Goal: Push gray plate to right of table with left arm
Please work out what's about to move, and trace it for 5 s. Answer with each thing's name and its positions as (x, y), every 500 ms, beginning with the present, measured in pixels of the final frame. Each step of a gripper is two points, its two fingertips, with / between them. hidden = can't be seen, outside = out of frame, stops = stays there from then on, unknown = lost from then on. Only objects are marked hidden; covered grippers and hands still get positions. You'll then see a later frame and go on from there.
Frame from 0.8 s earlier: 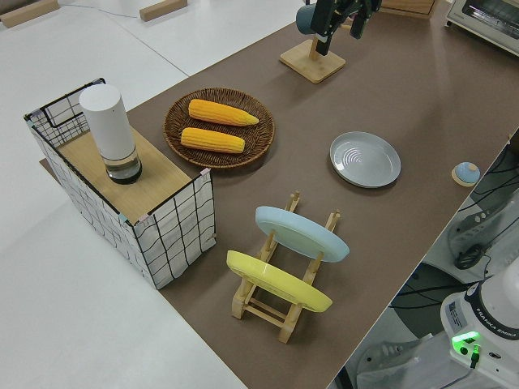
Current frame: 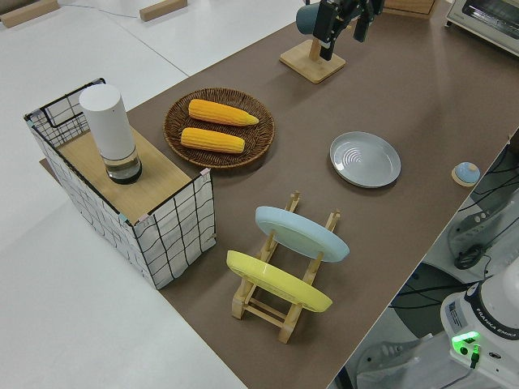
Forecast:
gray plate: (365, 160) (365, 160) (365, 160) (365, 160) (365, 160) (365, 160) (364, 160) (367, 157) (381, 140) (395, 123) (408, 107)
robot gripper: (326, 59)/(359, 41) (330, 92)/(360, 72) (333, 124)/(361, 104) (336, 152)/(362, 131) (337, 172)/(362, 151) (338, 184)/(359, 165) (340, 182)/(353, 170) (345, 176)/(350, 171) (362, 159)/(367, 153) (379, 141)/(384, 135) (395, 125)/(399, 119)

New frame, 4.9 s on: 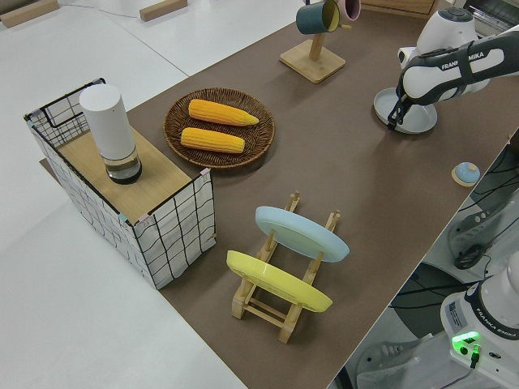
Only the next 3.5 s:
gray plate: (405, 110) (416, 98) (427, 86) (435, 78) stops
robot gripper: (392, 128)/(396, 122) (404, 115)/(409, 110) (417, 103)/(422, 97) (421, 94)/(429, 87) (407, 96)/(423, 79) (384, 93)/(402, 75) (360, 90)/(381, 70) (338, 81)/(363, 62)

